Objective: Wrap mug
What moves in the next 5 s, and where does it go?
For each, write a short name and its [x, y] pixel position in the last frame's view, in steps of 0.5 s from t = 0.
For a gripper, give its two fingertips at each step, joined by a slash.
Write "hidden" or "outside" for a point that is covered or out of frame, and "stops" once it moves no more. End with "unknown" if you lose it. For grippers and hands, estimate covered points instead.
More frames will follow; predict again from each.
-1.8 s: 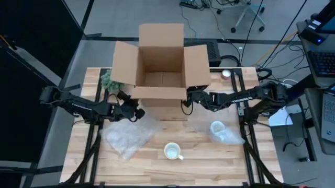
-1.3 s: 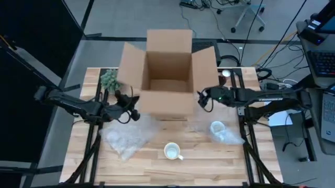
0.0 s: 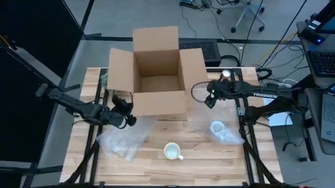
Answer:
open cardboard box: [158, 73] [157, 73] [157, 73] [158, 73] [159, 74] [160, 75] [160, 75] [161, 72] [164, 73] [168, 75] [169, 76]
bubble wrap sheet: [215, 117] [215, 116] [215, 116] [215, 115] [215, 115] [215, 118] [215, 119] [215, 120] [215, 121] [213, 122] [211, 123]
left gripper: [131, 102]/[134, 105] [135, 103]/[137, 105] [136, 104]/[138, 106] [138, 107]/[140, 109] [139, 117]/[141, 120] [140, 128]/[141, 130] [151, 131]/[152, 133] [161, 122]/[162, 124] [167, 122]/[167, 124] stops
right gripper: [209, 84]/[207, 86] [215, 82]/[213, 85] [214, 82]/[213, 85] [218, 82]/[216, 84] [221, 85]/[219, 88] [221, 93]/[220, 95] [218, 101]/[217, 104] [213, 111]/[213, 115] [206, 118]/[208, 125] [201, 121]/[203, 129] [200, 121]/[201, 128]

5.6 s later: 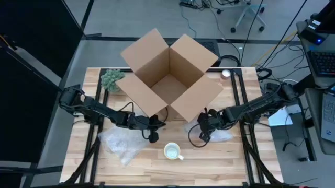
bubble wrap sheet: [208, 124] [206, 124] [206, 125] [205, 126] [205, 126] [205, 126] [204, 128] [202, 130] stops
left gripper: [165, 123]/[165, 125] [165, 123]/[165, 125] [165, 123]/[165, 125] [165, 123]/[165, 125] [165, 123]/[165, 125] [165, 123]/[165, 125] [170, 125]/[170, 127] [174, 128]/[174, 130] [178, 126]/[178, 128] [182, 119]/[183, 121] [187, 120]/[188, 123]
right gripper: [198, 120]/[199, 126] [199, 119]/[200, 124] [198, 122]/[199, 127] [196, 130]/[198, 134] [199, 130]/[200, 133] [202, 127]/[204, 131] stops

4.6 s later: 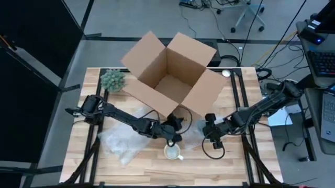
bubble wrap sheet: [202, 132] [202, 132] [202, 132] [204, 131] [206, 131] [209, 130] stops
left gripper: [183, 118]/[184, 120] [189, 122]/[190, 125] [197, 131]/[197, 135] [203, 130]/[203, 136] [204, 129]/[204, 134] [205, 128]/[205, 131] [205, 130]/[205, 132] [205, 131]/[205, 133] [205, 131]/[205, 133] [205, 131]/[205, 133] [204, 135]/[203, 138]
right gripper: [202, 130]/[203, 133] [202, 130]/[203, 133] [202, 130]/[203, 133] [203, 130]/[204, 133] [203, 128]/[204, 133] [203, 127]/[204, 135] [200, 128]/[203, 137] [206, 124]/[209, 134] [216, 116]/[217, 123] [207, 119]/[209, 127] [202, 122]/[204, 129]

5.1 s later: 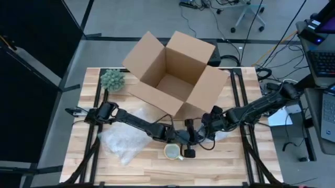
left gripper: [204, 136]/[203, 139] [197, 134]/[196, 143] [205, 128]/[205, 136] [205, 129]/[205, 133] [205, 130]/[205, 132] [205, 130]/[205, 132] [205, 130]/[205, 132] [205, 130]/[205, 132] [204, 129]/[204, 132] [200, 129]/[200, 136] [195, 131]/[195, 140]
right gripper: [202, 122]/[204, 129] [202, 122]/[204, 129] [202, 122]/[204, 129] [204, 121]/[206, 130] [210, 125]/[212, 135] [206, 137]/[209, 148] [203, 137]/[206, 147] [201, 138]/[204, 145] [202, 139]/[203, 144] stops

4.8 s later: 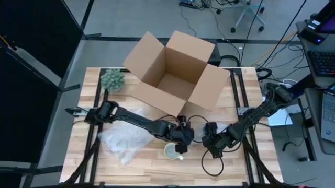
left gripper: [194, 130]/[194, 139] [197, 132]/[196, 141] [200, 134]/[199, 142] [203, 135]/[202, 144] [204, 136]/[203, 143] [205, 136]/[204, 142] [206, 136]/[205, 141] [206, 136]/[206, 139] [207, 135]/[206, 138] stops
right gripper: [202, 140]/[203, 143] [202, 140]/[203, 143] [202, 140]/[203, 143] [202, 140]/[203, 143] [202, 140]/[203, 143] [202, 140]/[204, 144] [203, 139]/[206, 145] [205, 137]/[208, 146] [207, 138]/[211, 149] [211, 141]/[215, 152] [215, 144]/[219, 155]

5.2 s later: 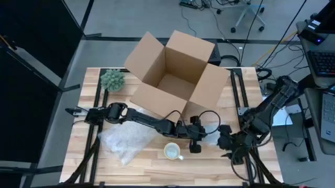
right gripper: [216, 145]/[221, 156] [211, 138]/[213, 149] [208, 136]/[210, 145] [208, 136]/[209, 145] [208, 136]/[209, 145] [211, 133]/[212, 142] [217, 126]/[217, 132] [219, 121]/[219, 128] [215, 122]/[216, 131] [214, 121]/[214, 132] [210, 124]/[211, 133]

